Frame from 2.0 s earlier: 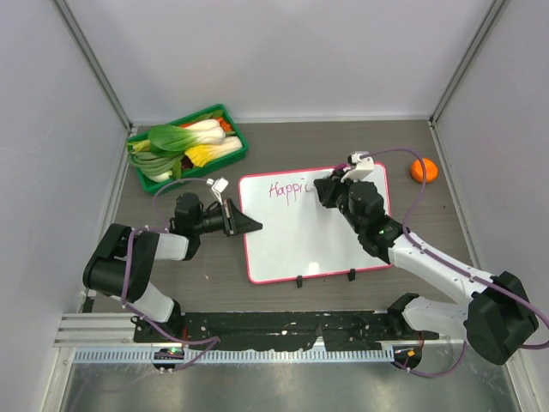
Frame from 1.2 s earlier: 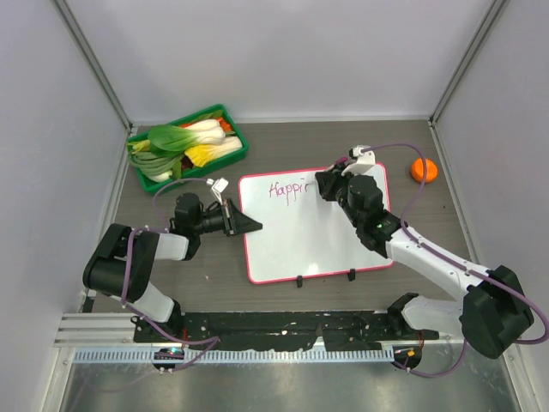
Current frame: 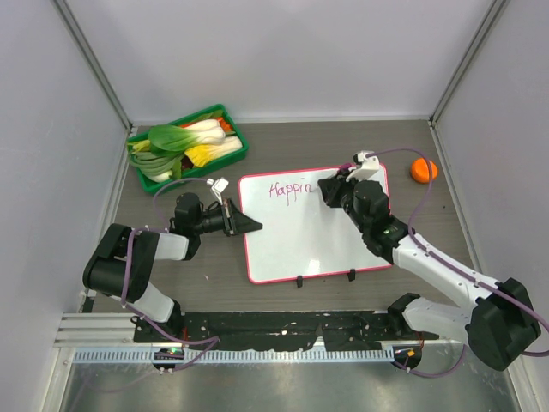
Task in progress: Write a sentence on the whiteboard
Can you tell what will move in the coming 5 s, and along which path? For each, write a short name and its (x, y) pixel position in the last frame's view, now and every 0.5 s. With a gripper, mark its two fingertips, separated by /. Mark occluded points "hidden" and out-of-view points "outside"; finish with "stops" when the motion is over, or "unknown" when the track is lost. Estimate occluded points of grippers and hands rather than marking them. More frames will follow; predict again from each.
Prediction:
marker with magenta cap: (330, 177) (332, 173) (333, 173) (332, 170) (331, 168) (334, 176) (337, 175) (339, 172) (341, 168) (341, 171) (341, 174)
robot's right gripper: (322, 181)/(325, 181) (324, 177)/(327, 177) (325, 176)/(328, 176) (328, 173)/(330, 173) (323, 172)/(326, 172) (326, 181)/(328, 181) (329, 179)/(332, 179) (333, 172)/(336, 172) (334, 173)/(336, 173) (331, 175)/(333, 176) (334, 179)/(337, 179)

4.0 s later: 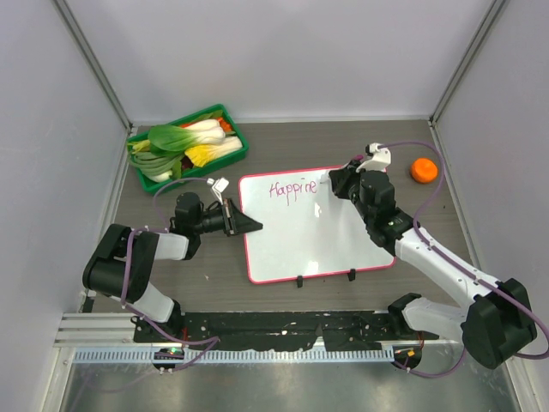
marker with magenta cap: (341, 168) (341, 171) (341, 174) (343, 173) (346, 171) (348, 169) (348, 172) (348, 174) (347, 175) (348, 174) (353, 174)
robot's right gripper: (333, 173)/(336, 173) (331, 175)/(334, 176) (334, 179)/(336, 179) (330, 181)/(332, 181) (341, 173)/(344, 173) (339, 173)/(342, 174) (337, 175)/(340, 175) (340, 179)/(342, 179) (337, 180)/(340, 180) (337, 177)/(340, 178) (345, 176)/(347, 177)

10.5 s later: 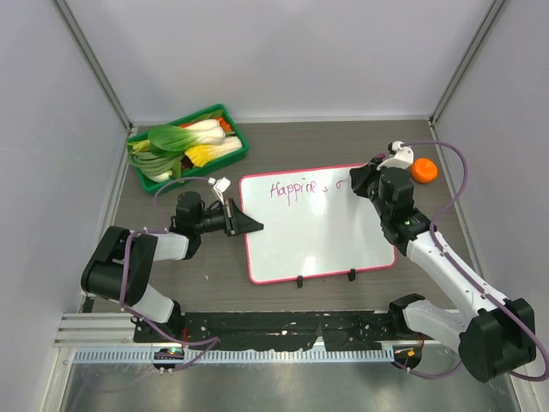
marker with magenta cap: (363, 167) (363, 170) (364, 173) (365, 170) (366, 168) (367, 171) (369, 173) (372, 167) (373, 167) stops
robot's right gripper: (354, 171)/(357, 172) (354, 173)/(357, 174) (355, 178)/(357, 179) (356, 172)/(359, 173) (358, 170)/(360, 171) (358, 175)/(361, 175) (359, 177)/(362, 178) (364, 170)/(367, 171) (365, 171)/(368, 172) (367, 178)/(369, 179) (368, 171)/(371, 172)

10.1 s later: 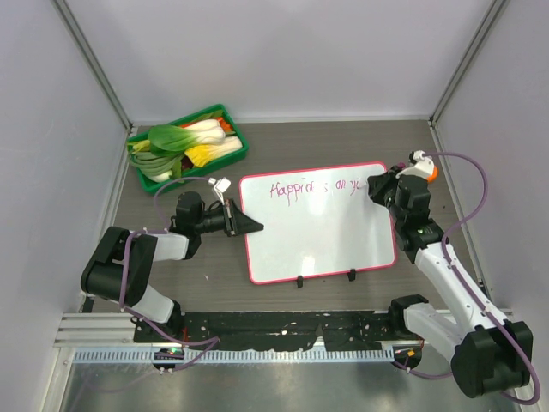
marker with magenta cap: (381, 176) (382, 172) (383, 168) (385, 167) (385, 170) (386, 174) (387, 173) (388, 167) stops
robot's right gripper: (372, 179)/(374, 180) (374, 175)/(376, 176) (372, 172)/(374, 173) (375, 170)/(378, 171) (376, 174)/(378, 175) (377, 179)/(379, 180) (378, 178)/(380, 179) (379, 172)/(381, 173) (379, 175)/(381, 177) (379, 178)/(381, 179) (381, 171)/(384, 172)

